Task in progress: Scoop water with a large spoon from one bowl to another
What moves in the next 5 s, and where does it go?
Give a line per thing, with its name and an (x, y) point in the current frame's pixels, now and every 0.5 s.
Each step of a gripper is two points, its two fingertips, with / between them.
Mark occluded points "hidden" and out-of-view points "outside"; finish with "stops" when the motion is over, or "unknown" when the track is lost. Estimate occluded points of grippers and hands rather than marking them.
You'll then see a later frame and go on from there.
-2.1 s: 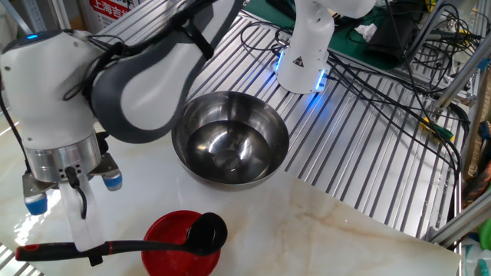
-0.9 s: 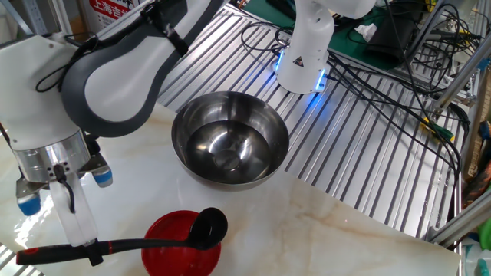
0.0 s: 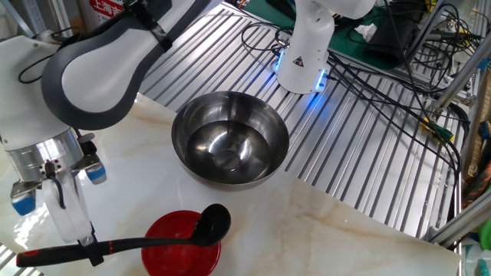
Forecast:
black ladle with red accents: (130, 241) (130, 241) (130, 242) (130, 242) (130, 241) (129, 239) (126, 236) (122, 232) (117, 226) (113, 215) (117, 199)
gripper: (98, 258)/(100, 263) (99, 259)/(100, 264) (99, 260)/(100, 265) (100, 261)/(100, 265) (99, 259)/(100, 264) (95, 254)/(97, 261) (92, 251)/(95, 258) (91, 249)/(95, 257) (82, 237)/(87, 245) (82, 231)/(87, 239) (87, 203)/(93, 211)

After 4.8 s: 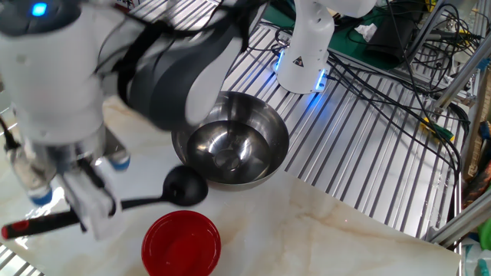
black ladle with red accents: (112, 207) (125, 187) (133, 178) (141, 171) (152, 162) (163, 158) (174, 157) (184, 155) stops
gripper: (81, 226)/(86, 234) (92, 198)/(98, 206) (102, 189)/(108, 196) (112, 180)/(118, 187) (125, 171)/(130, 178) (136, 164)/(142, 171) (144, 163)/(149, 169) (159, 163)/(165, 169) stops

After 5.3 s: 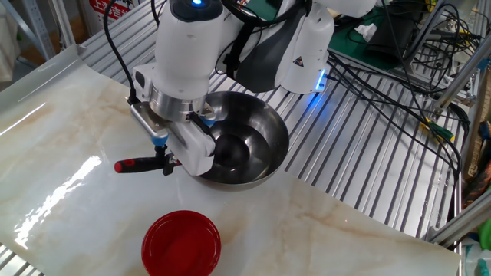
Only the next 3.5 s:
black ladle with red accents: (186, 157) (207, 157) (218, 150) stops
gripper: (161, 166)/(166, 172) (161, 166)/(166, 172) (161, 166)/(166, 172) (157, 151)/(181, 179) (168, 141)/(193, 168) (169, 133)/(195, 161) (168, 124)/(195, 151) (167, 118)/(196, 144)

